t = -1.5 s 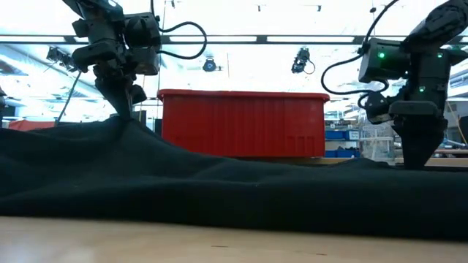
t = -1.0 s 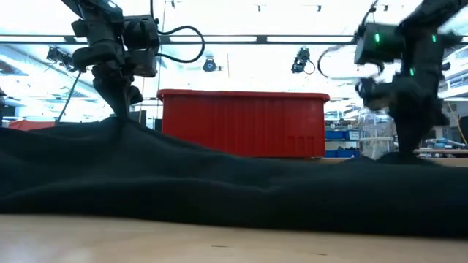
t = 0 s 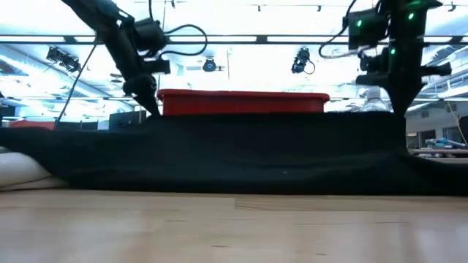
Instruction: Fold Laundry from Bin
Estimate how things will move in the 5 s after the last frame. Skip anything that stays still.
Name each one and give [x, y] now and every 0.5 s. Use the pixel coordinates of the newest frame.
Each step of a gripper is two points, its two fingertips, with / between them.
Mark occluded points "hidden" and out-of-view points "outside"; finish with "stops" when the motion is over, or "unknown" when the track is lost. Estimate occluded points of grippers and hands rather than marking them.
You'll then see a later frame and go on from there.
black garment: [245, 155] [241, 162] [237, 168] [234, 173] [236, 174] [238, 175] [238, 175] [238, 175] [238, 175] [239, 175] [242, 175]
robot's left gripper: [159, 117]/[159, 117] [148, 117]/[149, 117] [143, 90]/[133, 80] [136, 119]/[117, 108] [98, 184]/[81, 180] [135, 104]/[136, 86] [157, 64]/[179, 41] [188, 99]/[218, 71] [197, 112]/[230, 80] [209, 154]/[237, 129] [242, 151]/[275, 120]
robot's right gripper: [400, 117]/[400, 117] [386, 117]/[399, 115] [359, 102]/[365, 112] outside outside outside [366, 90]/[361, 108] [268, 139]/[270, 142] [266, 172]/[269, 174] [287, 175]/[287, 176] [289, 172]/[294, 177]

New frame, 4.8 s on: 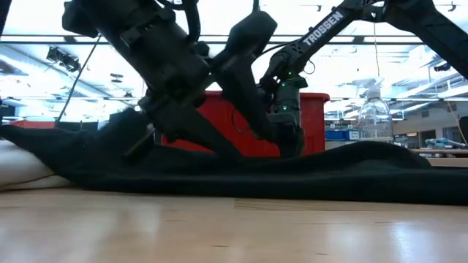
black garment: [241, 175] [243, 175] [245, 174] [248, 174] [253, 174] [257, 174] [261, 151] [264, 129] [267, 106] [225, 94] [223, 96]
robot's left gripper: [247, 164]/[271, 139] [185, 199]/[221, 178] [203, 201]/[227, 189] [209, 194]/[210, 193] [193, 193]/[193, 193] [194, 195]/[196, 194] [196, 195]/[197, 194] [231, 120]/[232, 120] outside outside [157, 0]/outside
robot's right gripper: [292, 174]/[295, 177] [287, 171]/[293, 177] [293, 171]/[298, 177] [293, 175]/[294, 176] [305, 170]/[307, 173] [281, 163]/[287, 172] [284, 182]/[285, 183] [291, 128]/[291, 128] [299, 60]/[299, 61] [305, 29]/[305, 30] [287, 42]/[288, 43]

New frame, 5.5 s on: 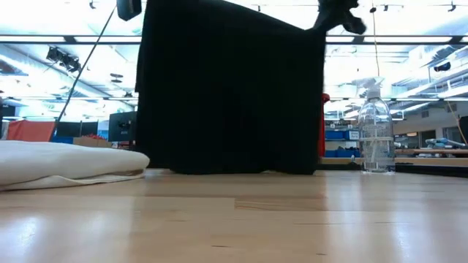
black garment: [229, 91] [252, 94] [249, 104] [243, 124] [261, 153] [276, 163] [279, 162] [271, 160] [269, 162] [266, 164] [263, 166]
robot's left gripper: outside outside outside [94, 41]/[94, 38] [153, 108]/[154, 107] [158, 154]/[160, 153] [160, 148]/[165, 147] [183, 111]/[189, 103] [210, 112]/[218, 103] [192, 167]/[204, 161] [183, 172]/[190, 168]
robot's right gripper: [313, 37]/[314, 38] [382, 44]/[383, 45] outside [450, 88]/[452, 89] [362, 129]/[363, 129] [345, 155]/[349, 156] [328, 143]/[342, 148] [287, 100]/[294, 111] [319, 132]/[331, 136] [332, 115]/[343, 121] [312, 115]/[318, 120]

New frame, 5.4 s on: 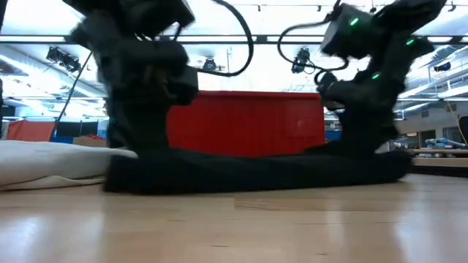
black garment: [256, 170] [261, 171] [265, 172] [265, 172] [256, 164] [246, 155] [232, 149] [235, 160] [244, 166] [248, 167] [254, 169]
robot's left gripper: [160, 173]/[163, 169] [172, 86]/[174, 77] [169, 146]/[176, 135] [162, 148]/[162, 137] [157, 163]/[157, 160] [171, 119]/[171, 118] [144, 100]/[144, 100] [144, 131]/[145, 131] [175, 115]/[183, 107] [203, 154]/[207, 146] [166, 188]/[171, 182]
robot's right gripper: [343, 164]/[351, 168] [332, 92]/[339, 103] [326, 104]/[338, 116] [347, 130]/[360, 142] [349, 157]/[359, 163] [323, 123]/[323, 124] [300, 96]/[300, 96] [291, 143]/[292, 143] [294, 97]/[302, 104] [318, 143]/[321, 147] [370, 173]/[371, 174]

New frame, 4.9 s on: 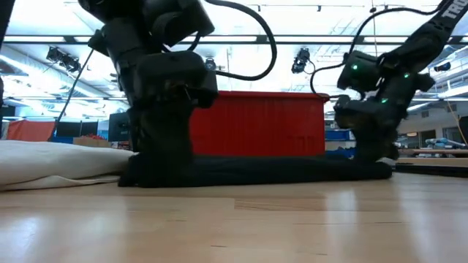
black garment: [252, 169] [259, 169] [259, 169] [292, 172] [294, 172] [307, 175] [323, 178] [329, 180] stops
robot's left gripper: [175, 187]/[181, 181] [160, 147]/[167, 137] [208, 125]/[220, 112] [200, 141]/[213, 132] [205, 116]/[217, 103] [196, 134]/[210, 123] [194, 169]/[208, 163] [176, 128]/[193, 116] [133, 138]/[165, 119] [146, 149]/[177, 129] [164, 126]/[189, 108]
robot's right gripper: [357, 176]/[358, 177] [390, 113]/[391, 117] [340, 153]/[340, 153] [383, 169]/[383, 169] [327, 98]/[328, 99] [366, 165]/[366, 165] [448, 144]/[448, 145] [291, 82]/[294, 95] [258, 111]/[266, 124] [255, 109]/[261, 126] [256, 118]/[263, 130]

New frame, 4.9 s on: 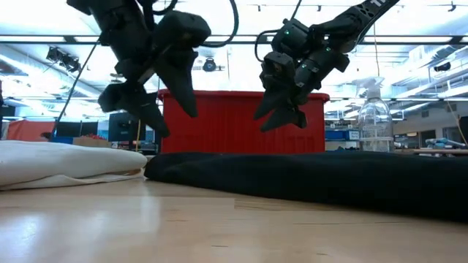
black garment: [329, 180] [329, 180] [329, 180] [346, 182] [362, 189] [369, 194] [369, 194] [369, 194] [370, 194] [373, 194] [376, 194]
folded white cloth: [58, 165] [58, 165] [58, 165] [58, 165] [58, 165] [62, 166] [68, 167] stops
robot's left gripper: [166, 135]/[192, 116] [161, 129]/[182, 110] [158, 148]/[182, 120] [171, 144]/[195, 117] [166, 145]/[191, 116] [170, 162]/[197, 131] [185, 156]/[210, 124] [204, 129]/[229, 104] [207, 176]/[239, 153] [229, 177]/[256, 156] [256, 178]/[271, 164]
robot's right gripper: [255, 116]/[262, 129] [260, 124]/[265, 133] [272, 145]/[277, 153] [308, 186]/[311, 188] [332, 146]/[338, 155] [291, 128]/[299, 138] [330, 129]/[343, 141] [358, 112]/[371, 122] [344, 136]/[362, 155] [324, 164]/[342, 180] [317, 173]/[327, 183]

